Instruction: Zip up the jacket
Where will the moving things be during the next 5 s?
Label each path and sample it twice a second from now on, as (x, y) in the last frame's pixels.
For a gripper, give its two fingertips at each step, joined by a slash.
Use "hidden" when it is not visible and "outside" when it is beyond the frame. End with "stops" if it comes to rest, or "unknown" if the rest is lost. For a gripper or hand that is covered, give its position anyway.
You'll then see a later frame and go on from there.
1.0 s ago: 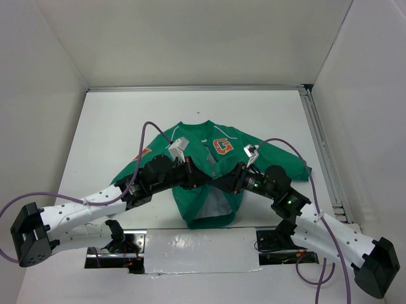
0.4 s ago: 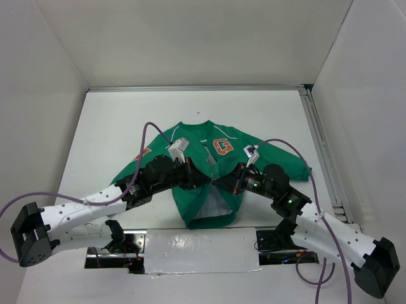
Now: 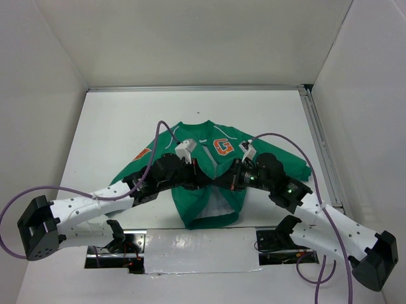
robot's left gripper: (212, 180)/(212, 180) (208, 188)/(208, 188) (208, 192)/(208, 192) (208, 195)/(209, 196) (195, 190)/(209, 199) (203, 199)/(214, 204) (211, 192)/(225, 185) (212, 181)/(218, 175) (216, 176)/(216, 176) (212, 182)/(212, 182) (200, 195)/(200, 195)
robot's right gripper: (213, 183)/(213, 183) (212, 181)/(212, 181) (214, 179)/(214, 179) (217, 185)/(217, 185) (211, 177)/(211, 177) (214, 169)/(214, 169) (218, 172)/(218, 172) (218, 174)/(218, 174) (219, 176)/(219, 176) (216, 172)/(216, 172) (207, 187)/(207, 187)

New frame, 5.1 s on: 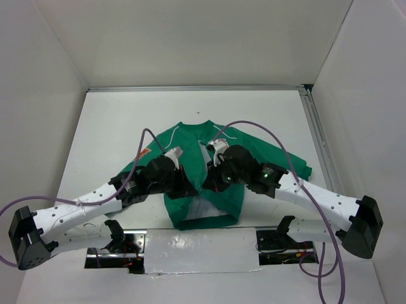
green jacket with orange G: (204, 168) (203, 168) (201, 170) (200, 167) (200, 167) (200, 167) (200, 167) (200, 167) (200, 168) (206, 166) (217, 156)
robot's left gripper: (197, 193)/(197, 193) (194, 167)/(194, 167) (187, 179)/(187, 179) (188, 167)/(188, 167) (192, 168)/(192, 168) (193, 168)/(193, 168) (191, 167)/(191, 167) (188, 171)/(188, 171) (191, 184)/(191, 184) (189, 188)/(189, 188) (187, 181)/(187, 181)
robot's right gripper: (205, 185)/(205, 185) (201, 156)/(201, 156) (229, 133)/(229, 133) (207, 176)/(214, 171) (194, 172)/(205, 163) (190, 174)/(199, 165) (195, 171)/(197, 169) (196, 169)/(196, 169) (202, 161)/(202, 161) (219, 128)/(219, 128) (218, 109)/(218, 109)

